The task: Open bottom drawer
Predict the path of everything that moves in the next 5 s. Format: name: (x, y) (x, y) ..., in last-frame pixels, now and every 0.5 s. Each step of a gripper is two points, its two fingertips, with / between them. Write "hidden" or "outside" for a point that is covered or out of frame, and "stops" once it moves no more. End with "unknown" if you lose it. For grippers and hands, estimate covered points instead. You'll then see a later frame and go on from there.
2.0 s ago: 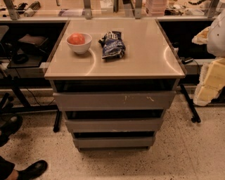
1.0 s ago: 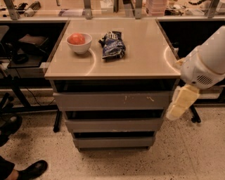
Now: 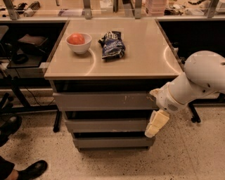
robot gripper with yellow fingers: (148, 136)/(150, 92) (140, 139)/(143, 100) (131, 141)/(137, 107) (123, 148)/(131, 118) (119, 153)/(129, 126) (120, 160)/(129, 131) (126, 177)/(130, 146) (130, 179)/(133, 149) (132, 179)/(136, 149) (137, 179)/(141, 147) (143, 179)/(146, 145)

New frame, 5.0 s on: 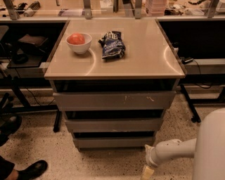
robot gripper with yellow fingers: (143, 179)/(146, 145) (139, 173)/(147, 141) (134, 165)/(148, 136) (128, 163)/(142, 134) (123, 161)/(136, 133) (117, 160)/(131, 133) (111, 160)/(124, 134) (109, 160)/(122, 135) (110, 156)/(124, 133) (113, 149)/(127, 131) (113, 148)/(129, 130)

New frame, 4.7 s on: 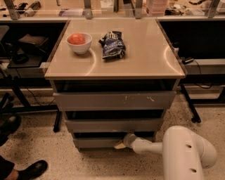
gray drawer: (114, 139) (114, 139) (114, 139) (114, 139) (114, 140) (114, 140) (114, 142) (114, 142) (114, 144) (114, 145) (115, 146)
robot gripper with yellow fingers: (115, 147)/(129, 130) (112, 148)/(129, 131) (112, 147)/(129, 131) (113, 145)/(128, 132) (114, 144)/(124, 133) (114, 146)/(121, 135) (114, 148)/(119, 138) (114, 149)/(119, 139) (113, 152)/(118, 142) (114, 154)/(118, 144) (114, 155)/(119, 145)

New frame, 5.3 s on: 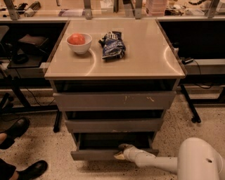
gray drawer: (115, 146) (115, 148) (115, 148) (114, 150) (115, 151) (115, 153) (115, 154) (115, 156) (115, 158) stops
robot gripper with yellow fingers: (114, 156)/(119, 147) (114, 159)/(119, 149) (114, 160)/(118, 150) (113, 163)/(118, 154) (113, 165)/(117, 157) (114, 168)/(118, 160) (112, 171)/(116, 162) (113, 173)/(117, 166) (112, 176)/(117, 168) stops

